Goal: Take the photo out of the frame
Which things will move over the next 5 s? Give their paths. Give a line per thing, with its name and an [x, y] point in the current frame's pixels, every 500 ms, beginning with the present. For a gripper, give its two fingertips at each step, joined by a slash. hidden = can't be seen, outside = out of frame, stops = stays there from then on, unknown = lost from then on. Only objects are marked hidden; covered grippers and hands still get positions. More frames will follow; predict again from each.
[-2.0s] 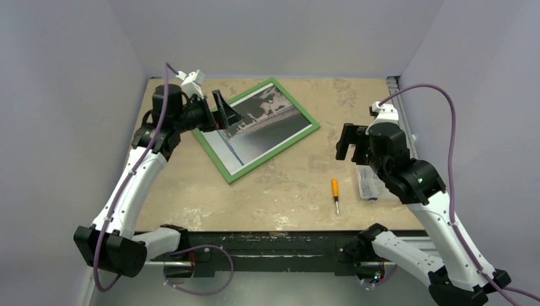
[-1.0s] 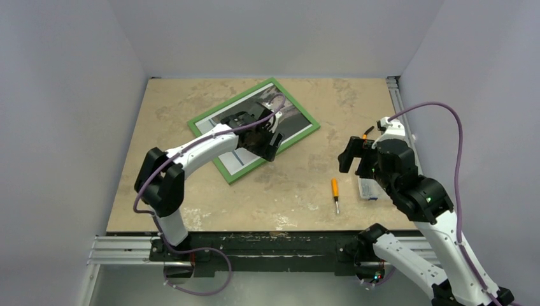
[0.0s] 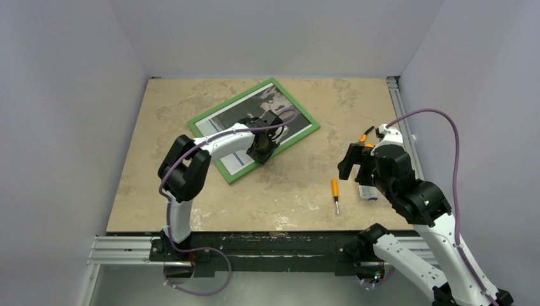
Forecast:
green picture frame: [253, 129] [253, 129] [253, 134] [253, 142] [255, 150] [257, 150] [260, 150] [265, 150] [265, 150] [264, 147] [261, 141]
robot's left gripper: [257, 160]/[263, 164] [257, 161]/[261, 164] [259, 165]/[263, 168] [258, 172]/[263, 174] [265, 179]/[269, 182] [262, 178]/[275, 186] [259, 172]/[275, 190] [261, 162]/[272, 176] [268, 171]/[271, 175] [268, 155]/[272, 160] [256, 134]/[261, 138]
robot's right gripper: [339, 164]/[368, 168] [337, 168]/[365, 172] [313, 178]/[335, 184] [305, 165]/[316, 179] [283, 156]/[292, 167] [283, 158]/[284, 161] [289, 154]/[290, 158] [293, 158]/[294, 161] [292, 152]/[298, 163] [329, 119]/[348, 130] [339, 127]/[359, 135]

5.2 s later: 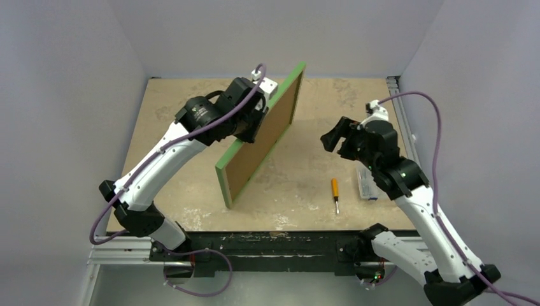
green picture frame: [261, 139] [249, 138] [250, 143] [257, 149] [257, 155] stops
orange-handled screwdriver: [335, 195] [335, 195] [335, 195] [335, 195] [335, 195] [335, 195] [335, 195] [332, 194] [322, 185] [310, 169] [302, 160]
robot's left gripper: [250, 129]/[256, 132] [222, 129]/[227, 129] [214, 152]/[219, 150] [218, 167]/[224, 163] [216, 174]/[223, 169] [197, 181]/[217, 168] [250, 140]/[269, 140] [263, 151]/[279, 155] [271, 159]/[285, 162] [286, 179]/[299, 183] [288, 180]/[298, 183]
robot's right gripper: [323, 137]/[342, 142] [305, 153]/[322, 156] [293, 174]/[310, 176] [294, 177]/[312, 179] [299, 179]/[317, 180] [312, 175]/[332, 178] [331, 183]/[346, 188] [331, 187]/[334, 188] [316, 170]/[318, 172] [301, 159]/[302, 160] [300, 156]/[301, 157]

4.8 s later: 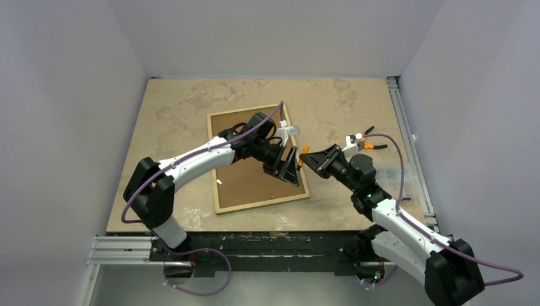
orange-handled screwdriver: [302, 159] [302, 161] [301, 163] [299, 181] [299, 189] [299, 192] [299, 193] [299, 194] [301, 183] [314, 169] [301, 154]
robot's left gripper: [288, 180]/[299, 184] [290, 180]/[297, 182] [293, 181]/[294, 182] [288, 201]/[288, 201] [286, 209]/[286, 210] [287, 210]/[287, 210] [287, 210]/[287, 210] [287, 210]/[287, 210] [275, 173]/[281, 183] [245, 144]/[263, 157] [240, 122]/[261, 134]
robot's right gripper: [301, 156]/[302, 157] [299, 155]/[300, 157] [300, 157]/[312, 161] [298, 187]/[305, 179] [298, 192]/[299, 185] [297, 191]/[296, 187] [297, 193]/[297, 189] [297, 193]/[297, 191] [300, 181]/[301, 180] [312, 165]/[316, 164] [300, 151]/[303, 151]

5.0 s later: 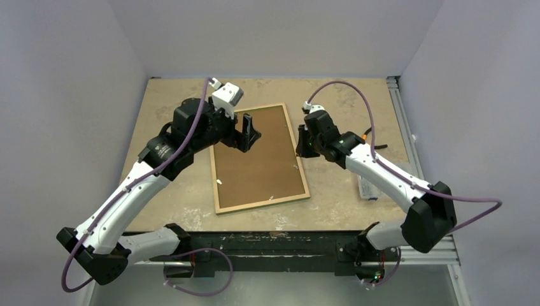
orange-handled screwdriver: [300, 153] [299, 151] [297, 153] [296, 154] [295, 155] [296, 156] [296, 158] [297, 158] [295, 157] [297, 159] [309, 166]
robot's left gripper: [238, 121]/[260, 133] [232, 129]/[254, 141] [232, 129]/[254, 141] [232, 129]/[254, 141] [232, 129]/[255, 141] [233, 130]/[255, 141] [235, 131]/[257, 142] [236, 132]/[258, 143] [237, 132]/[258, 144] [237, 132]/[258, 144] [251, 143]/[270, 153]
robot's right gripper: [299, 150]/[302, 149] [299, 148]/[302, 148] [295, 155]/[299, 154] [296, 155]/[299, 154] [295, 155]/[299, 154] [296, 154]/[299, 153] [298, 159]/[302, 158] [297, 158]/[301, 157] [296, 158]/[299, 157] [293, 157]/[297, 156] [311, 163]/[314, 162]

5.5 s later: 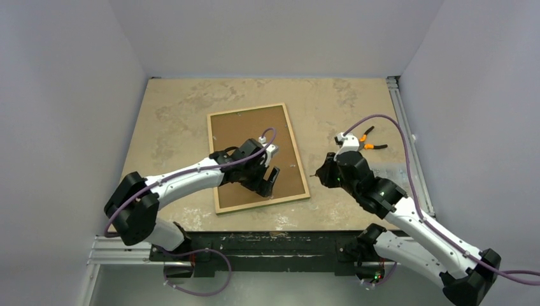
orange-handled screwdriver: [321, 174] [314, 180] [310, 180] [310, 179] [310, 179] [310, 178] [310, 167] [310, 160] [301, 146] [290, 128] [285, 120]
robot's left gripper: [253, 183]/[271, 193] [237, 172]/[258, 174] [205, 172]/[219, 163] [212, 172]/[219, 166] [212, 172]/[216, 169] [213, 172]/[217, 169] [217, 182]/[221, 181] [213, 178]/[219, 177] [213, 157]/[230, 151] [227, 147]/[242, 142] [231, 147]/[246, 142]
robot's right gripper: [319, 171]/[322, 171] [310, 178]/[314, 178] [305, 179]/[309, 179] [306, 177]/[309, 177] [307, 179]/[310, 178] [307, 177]/[310, 177] [307, 161]/[311, 160] [308, 161]/[312, 160] [299, 134]/[302, 134] [290, 121]/[293, 120] [288, 120]/[291, 119]

